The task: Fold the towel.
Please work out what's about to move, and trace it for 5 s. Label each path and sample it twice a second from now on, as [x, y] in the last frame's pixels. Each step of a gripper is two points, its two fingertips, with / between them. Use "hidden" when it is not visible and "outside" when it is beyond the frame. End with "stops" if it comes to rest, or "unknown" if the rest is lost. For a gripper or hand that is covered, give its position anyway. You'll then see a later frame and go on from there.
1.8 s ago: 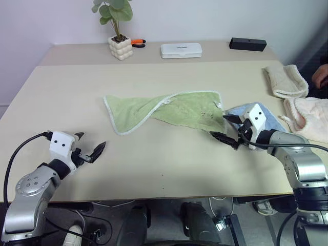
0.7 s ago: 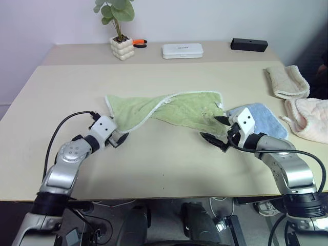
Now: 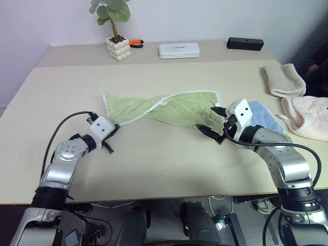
green towel: [165, 110] [156, 118] [148, 124] [141, 130] [146, 123] [156, 107] [135, 88] [139, 123] [140, 139] [139, 142] [139, 143]
left gripper: [118, 124]/[120, 126] [100, 143]/[102, 145] [96, 161]/[98, 163] [95, 174]/[97, 177] [89, 157]/[91, 159] [82, 120]/[84, 122] [60, 90]/[62, 92] [63, 140]/[65, 143] [66, 153]/[68, 155] [73, 155]/[75, 157] [76, 155]/[78, 157]
right gripper: [210, 108]/[195, 124] [209, 94]/[196, 112] [195, 86]/[189, 107] [180, 86]/[180, 105] [184, 81]/[184, 93] [196, 72]/[196, 74] [203, 73]/[202, 75] [204, 128]/[204, 131] [204, 141]/[205, 150] [200, 141]/[202, 158] [196, 136]/[200, 153]

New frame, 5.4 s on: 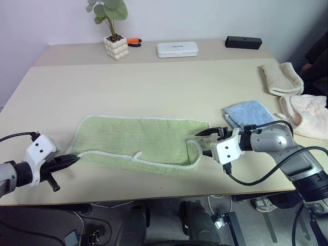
green towel: [139, 143] [139, 142] [136, 112] [128, 71] [135, 111] [141, 133] [144, 132] [142, 131] [139, 129] [139, 129] [143, 129]
left gripper: [78, 155]/[80, 158] [79, 154]/[81, 157] [62, 104]/[65, 107] [36, 37]/[40, 39] [57, 95]/[59, 97] [79, 120]/[81, 123] [82, 109]/[92, 117] [67, 105]/[87, 115] [69, 104]/[91, 114] [112, 115]/[128, 132] [147, 129]/[159, 151]
right gripper: [194, 135]/[199, 152] [193, 140]/[199, 149] [206, 103]/[208, 105] [216, 55]/[218, 59] [212, 103]/[213, 108] [209, 129]/[209, 134] [206, 119]/[206, 131] [213, 108]/[209, 127] [216, 113]/[207, 132] [203, 135]/[195, 144] [198, 136]/[196, 136]

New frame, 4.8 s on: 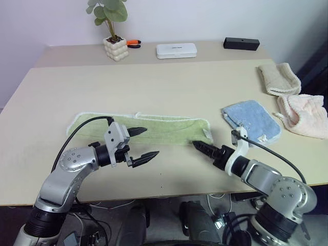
green towel: [139, 129] [149, 128] [159, 126] [149, 128] [146, 129] [146, 129] [146, 129] [146, 128] [147, 128] [114, 122] [133, 127]
left gripper: [148, 129]/[159, 151] [147, 130]/[159, 151] [146, 130]/[159, 151] [145, 132]/[158, 152] [131, 127]/[146, 144] [110, 126]/[130, 137] [96, 144]/[116, 144] [99, 141]/[111, 137] [107, 130]/[109, 129] [79, 104]/[80, 101] [145, 133]/[147, 134]
right gripper: [194, 142]/[192, 142] [204, 126]/[203, 126] [215, 110]/[213, 111] [173, 121]/[171, 123] [172, 112]/[162, 121] [168, 124]/[164, 128] [163, 104]/[157, 127] [154, 110]/[150, 138] [152, 118]/[147, 147] [156, 120]/[153, 147] [159, 118]/[155, 144]

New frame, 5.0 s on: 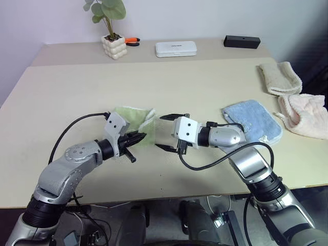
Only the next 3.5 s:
green towel: [133, 127] [133, 126] [132, 129] [131, 128] [133, 127] [138, 127] [64, 111] [24, 128]
left gripper: [145, 133]/[147, 134] [104, 107]/[108, 108] [114, 124]/[117, 125] [95, 121]/[105, 119] [99, 128]/[112, 124] [128, 133]/[131, 132] [58, 115]/[59, 113] [22, 133]/[23, 131]
right gripper: [159, 118]/[155, 144] [156, 111]/[153, 124] [147, 126]/[145, 130] [155, 120]/[150, 138] [157, 124]/[152, 150] stops

